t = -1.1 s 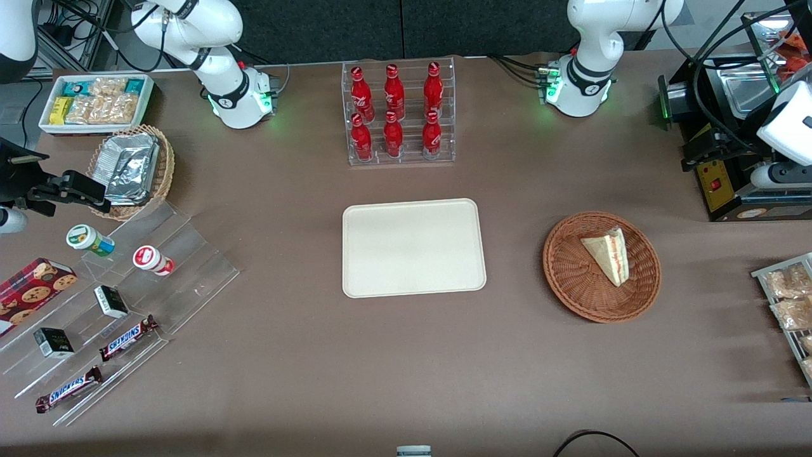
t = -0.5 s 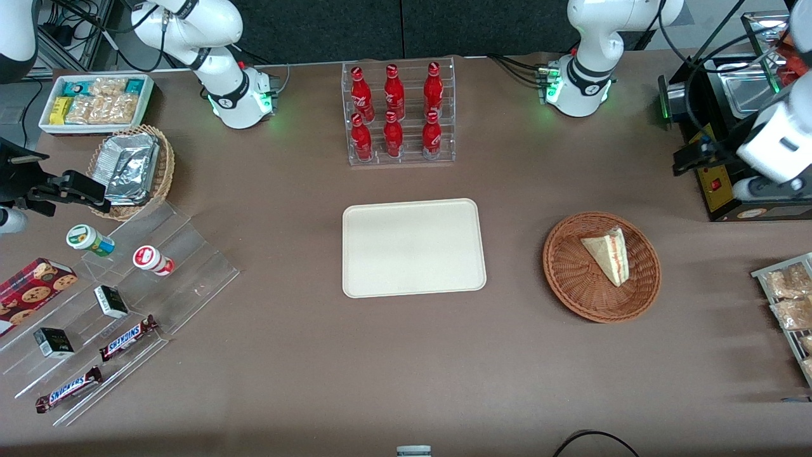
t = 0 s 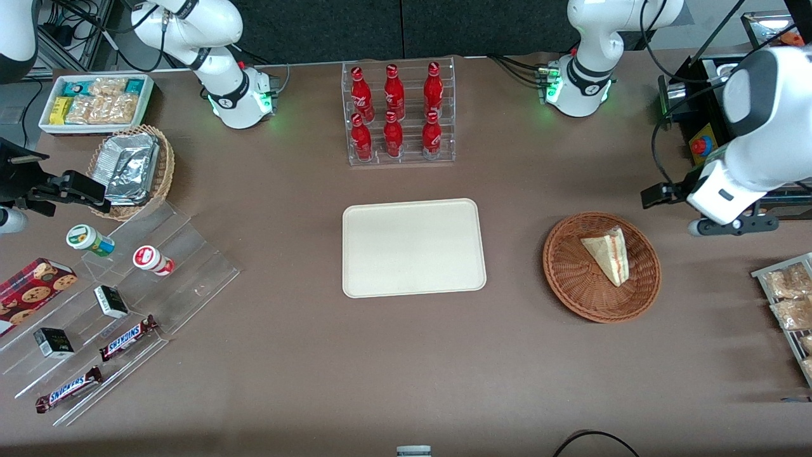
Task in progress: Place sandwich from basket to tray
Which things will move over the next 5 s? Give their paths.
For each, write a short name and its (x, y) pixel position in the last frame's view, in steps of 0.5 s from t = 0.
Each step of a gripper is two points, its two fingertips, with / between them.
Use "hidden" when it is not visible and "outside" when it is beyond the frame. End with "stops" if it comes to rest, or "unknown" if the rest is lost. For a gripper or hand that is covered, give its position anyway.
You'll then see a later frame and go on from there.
triangular sandwich: (609, 254) (609, 254) (609, 255) (609, 255) (609, 255) (609, 255) (610, 257) (608, 256) (593, 253) (543, 250) (482, 248)
gripper: (646, 204)/(689, 201) (626, 228)/(664, 220) (615, 246)/(647, 231) (605, 249)/(636, 234) (599, 250)/(628, 234) (597, 248)/(619, 236) (604, 246)/(612, 241) (607, 247)/(612, 245) (596, 240)/(602, 237) (542, 231)/(549, 230) (477, 228)/(483, 227)

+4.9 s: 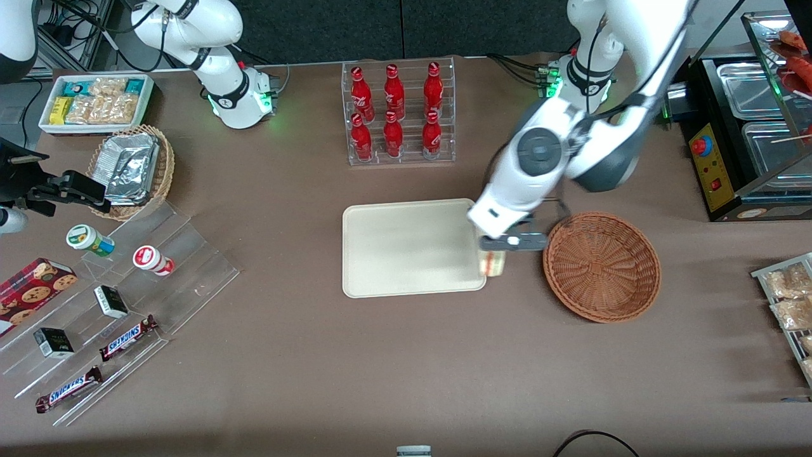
triangular sandwich: (491, 249) (438, 246) (420, 247) (412, 246) stops
gripper: (489, 228)/(495, 228) (438, 228)/(444, 228) (418, 232)/(423, 232) (409, 232)/(415, 231) (405, 236)/(426, 234) (396, 240)/(430, 237) (415, 255)/(452, 247) (468, 273)/(504, 263) (516, 282)/(553, 272) (578, 273)/(619, 268) (594, 247)/(638, 243)

